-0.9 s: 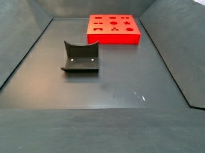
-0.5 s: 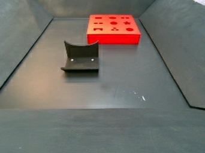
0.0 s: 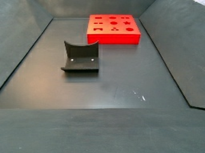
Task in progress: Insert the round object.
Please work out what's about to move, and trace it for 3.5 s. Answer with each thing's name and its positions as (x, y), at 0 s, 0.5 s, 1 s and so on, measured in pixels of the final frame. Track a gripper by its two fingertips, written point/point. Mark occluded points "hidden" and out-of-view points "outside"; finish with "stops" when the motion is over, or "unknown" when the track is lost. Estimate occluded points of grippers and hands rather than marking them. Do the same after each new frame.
green cylindrical peg: hidden (109, 3) (112, 8) (113, 12) (114, 12) (115, 13) (115, 15) (114, 19)
robot gripper: outside outside outside (109, 8)/(118, 8) (109, 9)/(118, 9) (110, 10)/(119, 10) (110, 13)/(119, 13) (109, 18)/(118, 18)

